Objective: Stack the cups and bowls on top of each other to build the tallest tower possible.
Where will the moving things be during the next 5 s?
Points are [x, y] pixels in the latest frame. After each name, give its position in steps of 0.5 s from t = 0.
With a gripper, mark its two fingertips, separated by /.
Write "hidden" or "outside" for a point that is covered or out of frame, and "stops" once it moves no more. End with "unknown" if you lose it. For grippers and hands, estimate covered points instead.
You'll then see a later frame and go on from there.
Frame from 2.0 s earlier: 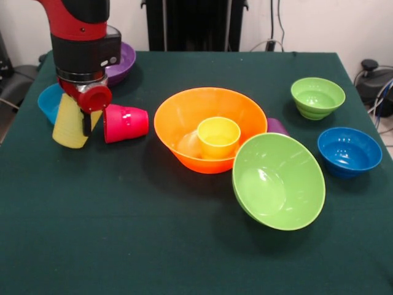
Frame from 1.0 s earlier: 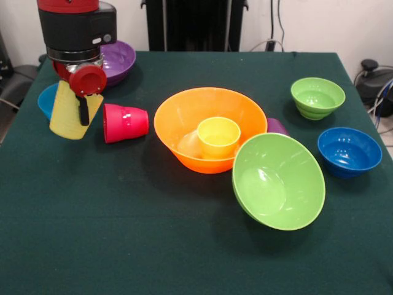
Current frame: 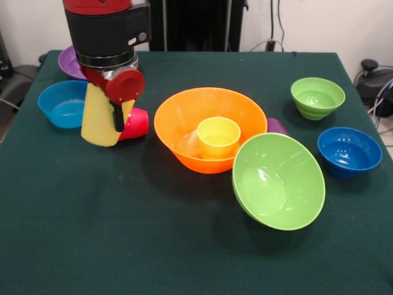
tall translucent yellow cup: [106, 114] [100, 100] [112, 76] [143, 64] [167, 56] [184, 64] [196, 86] [196, 100] [200, 103] [208, 90] [211, 64]
robot gripper: [120, 132]/[107, 109] [115, 119]/[101, 95] [131, 96]/[114, 72] [165, 84]/[146, 60] [188, 75]/[169, 52] [207, 82]/[187, 59] [219, 104]/[199, 82] [218, 114]/[198, 94] [222, 116]/[203, 96] [230, 105]/[210, 84] [233, 82]/[213, 61]

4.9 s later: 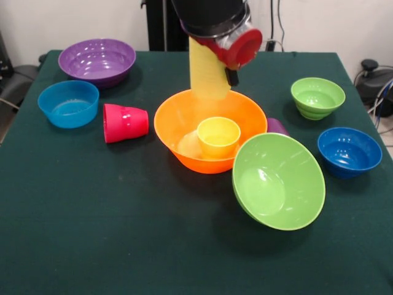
tall translucent yellow cup: [211, 67] [210, 54] [208, 62] [210, 68] [211, 69] [210, 73] [207, 87] [205, 97] [205, 103] [207, 89] [199, 84]
robot gripper: [234, 85]/[214, 64] [231, 73]/[211, 51] [229, 81]/[209, 60] [230, 88]/[210, 66] [232, 89]/[212, 67] [230, 92]/[210, 71] [226, 104]/[207, 84] [223, 114]/[204, 94] [222, 118]/[204, 99] [225, 106]/[207, 86] [214, 102]/[198, 81]

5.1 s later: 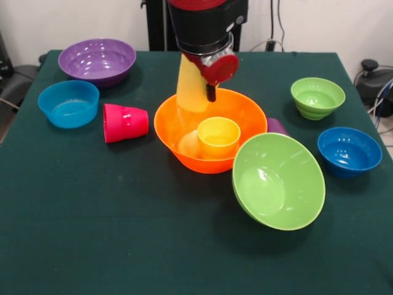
tall translucent yellow cup: [197, 83] [188, 101] [190, 101] [192, 101] [192, 105] [190, 110] [193, 116] [198, 119] [198, 120] [196, 121] [196, 122]
small yellow cup: [219, 138] [219, 138] [219, 138] [219, 138] [221, 139] [222, 139] [223, 140] [227, 138] [228, 138] [234, 136] [236, 135]
robot gripper: [211, 101]/[196, 81] [201, 119]/[187, 98] [203, 119]/[189, 99] [204, 119]/[190, 99] [203, 122]/[190, 102] [200, 128]/[188, 108] [202, 133]/[190, 114] [206, 140]/[195, 119] [205, 143]/[194, 122] [210, 149]/[194, 121] [211, 151]/[193, 122]

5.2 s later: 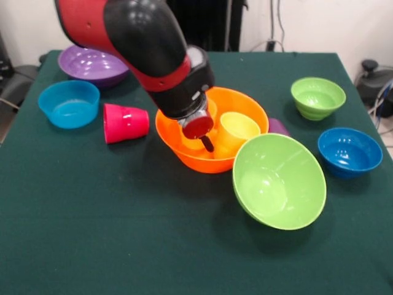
robot gripper: [211, 151]/[193, 122] [213, 150]/[196, 121] [213, 144]/[196, 116] [210, 137]/[194, 110] [202, 134]/[186, 107] [200, 132]/[184, 105] [205, 128]/[188, 104] [211, 134]/[192, 111] [217, 154]/[196, 129] [232, 173]/[211, 146] [248, 174]/[226, 148]

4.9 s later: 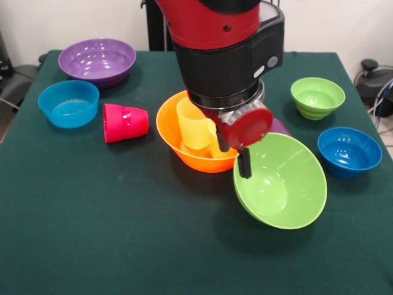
robot gripper: [246, 178]/[225, 151] [265, 146]/[242, 120] [268, 128]/[244, 103] [267, 134]/[243, 108] [270, 144]/[246, 118] [266, 153]/[243, 127] [261, 162]/[238, 135] [258, 171]/[235, 145] [251, 179]/[230, 152] [244, 183]/[225, 157] [243, 183]/[223, 157]

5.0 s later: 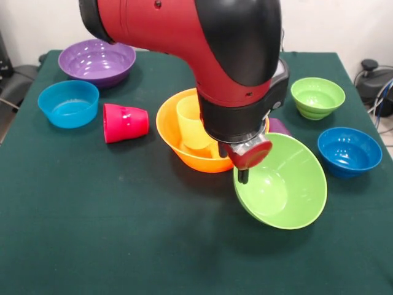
large green bowl: [280, 181] [280, 181] [281, 180] [285, 179] [289, 181] [287, 185] [287, 185] [287, 185] [289, 184] [295, 181] [295, 181]
robot gripper: [243, 183]/[223, 157] [228, 187]/[211, 160] [225, 194]/[208, 166] [239, 196]/[221, 169] [245, 193]/[225, 168] [242, 188]/[218, 164] [247, 193]/[218, 172] [248, 212]/[216, 196] [269, 229]/[231, 231] [304, 220]/[268, 229] [312, 213]/[275, 223]

